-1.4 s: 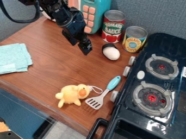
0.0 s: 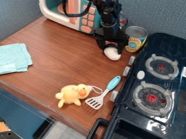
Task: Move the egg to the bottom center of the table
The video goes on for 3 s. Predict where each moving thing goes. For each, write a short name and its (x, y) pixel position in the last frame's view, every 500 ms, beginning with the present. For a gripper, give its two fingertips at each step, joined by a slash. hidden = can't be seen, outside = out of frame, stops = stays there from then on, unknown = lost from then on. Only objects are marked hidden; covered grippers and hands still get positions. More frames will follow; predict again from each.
white egg with black band: (111, 52) (109, 51) (103, 51) (84, 50) (44, 64) (35, 77) (36, 79)
black robot gripper: (102, 48)/(120, 53) (101, 55)/(116, 59) (98, 57)/(109, 59) (79, 56)/(91, 59) (40, 70)/(52, 73) (30, 83)/(42, 86) (29, 85)/(44, 88)

